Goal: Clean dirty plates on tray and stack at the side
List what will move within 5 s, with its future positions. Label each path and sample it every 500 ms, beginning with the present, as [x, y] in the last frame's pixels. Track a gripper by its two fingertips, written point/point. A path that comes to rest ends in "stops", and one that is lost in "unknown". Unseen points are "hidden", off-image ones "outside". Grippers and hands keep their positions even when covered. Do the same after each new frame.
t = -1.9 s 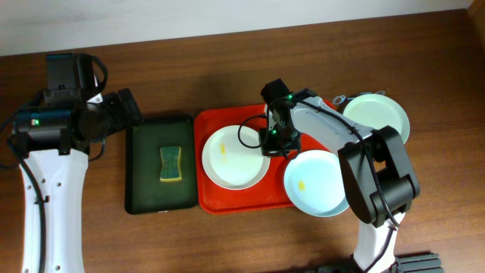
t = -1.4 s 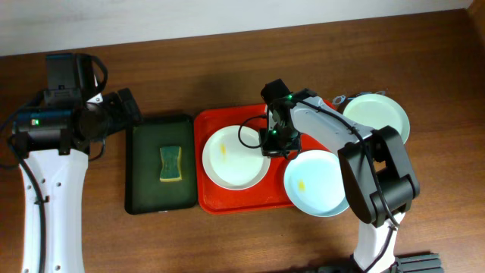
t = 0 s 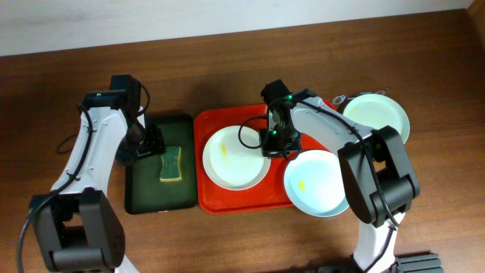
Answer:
green and yellow sponge: [171, 164] [171, 164] [171, 164] [171, 164] [171, 163] [165, 160] [156, 156] [172, 134] [215, 142] [222, 144] [222, 144]
robot's left gripper: [136, 162]/[161, 154] [159, 164]/[182, 162] [163, 162]/[181, 161] [164, 164]/[180, 163] [172, 166]/[172, 166] [158, 143]/[158, 143] [154, 148]/[154, 148] [173, 128]/[173, 128] [223, 141]/[223, 141] [235, 151]/[235, 151] [220, 151]/[220, 151]

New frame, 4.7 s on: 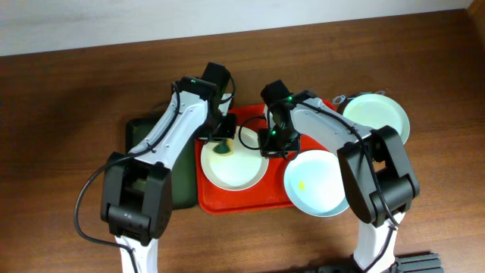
green and yellow sponge: [223, 143] [221, 145] [219, 148] [217, 155] [217, 160] [218, 158] [219, 156] [218, 153] [208, 146] [187, 148] [172, 152]
robot's left gripper: [224, 141]/[224, 141] [229, 155]/[229, 155] [220, 147]/[220, 147] [220, 155]/[220, 155] [219, 159]/[219, 159] [221, 160]/[221, 160] [233, 144]/[233, 144] [224, 155]/[224, 155] [222, 146]/[222, 146] [177, 142]/[177, 142] [172, 152]/[172, 152]

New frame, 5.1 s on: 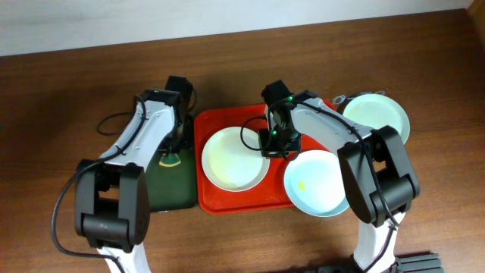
green and yellow sponge: [171, 152] [161, 154] [161, 154] [161, 154] [161, 154] [161, 154] [161, 154] hidden hidden hidden hidden
white plate: [236, 159] [236, 159] [236, 159] [236, 159] [238, 158] [236, 148] [215, 132] [171, 143] [168, 133] [167, 130] [165, 126]
robot's left gripper: [170, 152]/[170, 152] [160, 153]/[160, 153] [138, 131]/[167, 126] [109, 116]/[146, 105] [92, 113]/[129, 99] stops
robot's right gripper: [267, 157]/[267, 157] [267, 157]/[267, 157] [266, 157]/[267, 157] [266, 157]/[267, 157] [267, 157]/[267, 157] [279, 149]/[280, 149] [250, 130]/[250, 130] [205, 135]/[205, 135] [199, 123]/[199, 123] [180, 108]/[180, 108] [180, 107]/[180, 107]

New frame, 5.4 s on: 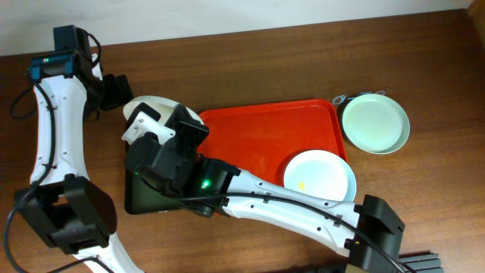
green and yellow sponge: hidden hidden [161, 154] [161, 154] [161, 154] [161, 154] [161, 154] [161, 154] [149, 153] stops
white plate: [164, 124] [162, 122] [190, 116] [321, 103] [380, 120] [375, 123] stops
light blue plate: [320, 183] [320, 183] [320, 183] [320, 183] [320, 183] [320, 183] [320, 183] [320, 183] [302, 178] [265, 163] [251, 143]
red tray: [270, 155] [270, 155] [270, 155] [270, 155] [270, 155] [270, 155] [270, 155] [270, 155] [257, 147] stops
black water basin: [161, 164] [161, 164] [161, 164] [161, 164] [161, 164] [161, 164] [161, 164] [161, 164] [147, 163] stops
robot's right gripper: [180, 107]/[180, 107] [180, 107]/[180, 107] [214, 109]/[214, 109] [361, 107]/[361, 107] [417, 148]/[417, 149] [395, 142]/[408, 155] [357, 152]/[382, 166] [350, 180]/[363, 184] [332, 184]/[332, 184] [296, 167]/[297, 167] [284, 147]/[284, 147]

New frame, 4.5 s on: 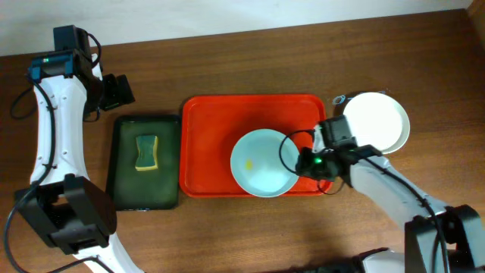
light blue plate: [265, 163] [251, 143] [249, 145] [249, 146] [248, 144] [251, 144] [259, 147] stops
red tray: [255, 146] [255, 146] [255, 146] [255, 146] [254, 144] [257, 143] [265, 146] stops
robot's right gripper: [296, 167]/[297, 167] [284, 147]/[284, 147] [279, 148]/[294, 149] [325, 158]/[343, 160] [327, 171]/[327, 171] [334, 167]/[334, 166] [345, 165]/[346, 164] [272, 131]/[295, 131] [178, 170]/[194, 169] [171, 182]/[180, 181] [178, 178]/[178, 178]

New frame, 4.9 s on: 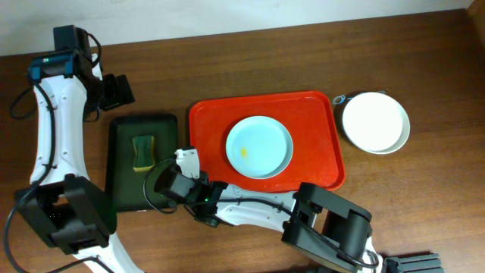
green and yellow sponge: [143, 153] [144, 154] [145, 155] [145, 155] [145, 155] [145, 155] [145, 155] [150, 154] [158, 151] [161, 146] [161, 146]
black water basin: [142, 163] [143, 164] [145, 165] [146, 165] [146, 165] [146, 165] [146, 165] [150, 163] [155, 159] [159, 155] [159, 155]
robot's left gripper: [92, 113]/[129, 100] [92, 113]/[129, 100] [92, 113]/[129, 99] [92, 113]/[129, 100] [104, 115]/[139, 100] [165, 132]/[181, 130] [178, 146]/[179, 146] [188, 145]/[188, 145] [193, 141]/[193, 141] [158, 137]/[174, 136] [111, 141]/[124, 139]
robot's right gripper: [177, 178]/[177, 178] [181, 176]/[181, 176] [181, 177]/[181, 177] [177, 177]/[191, 172] [327, 110]/[363, 119] [369, 118]/[405, 136] stops

